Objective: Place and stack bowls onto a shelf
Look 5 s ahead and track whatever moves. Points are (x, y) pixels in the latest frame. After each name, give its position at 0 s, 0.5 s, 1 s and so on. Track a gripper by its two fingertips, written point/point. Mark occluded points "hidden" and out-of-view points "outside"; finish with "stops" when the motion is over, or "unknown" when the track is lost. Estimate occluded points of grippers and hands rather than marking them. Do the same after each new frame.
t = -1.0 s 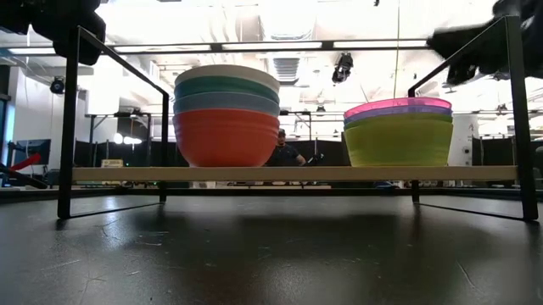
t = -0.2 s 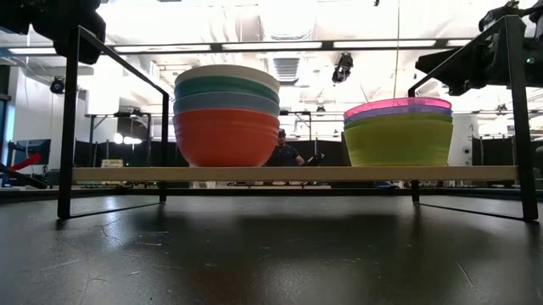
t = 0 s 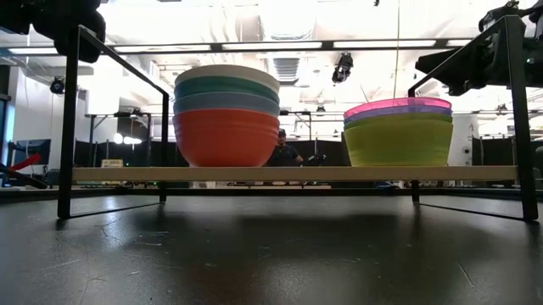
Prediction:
orange, blue, teal and white bowl stack: (227, 116) (226, 116) (235, 124) (242, 128) (247, 131) stops
green, purple and pink bowl stack: (398, 132) (397, 132) (387, 135) (378, 137) (372, 138) stops
left gripper: (98, 47)/(93, 53) (96, 51)/(91, 57) (105, 74)/(101, 76) (125, 76)/(122, 79) (137, 78)/(135, 81) (142, 78)/(140, 81) stops

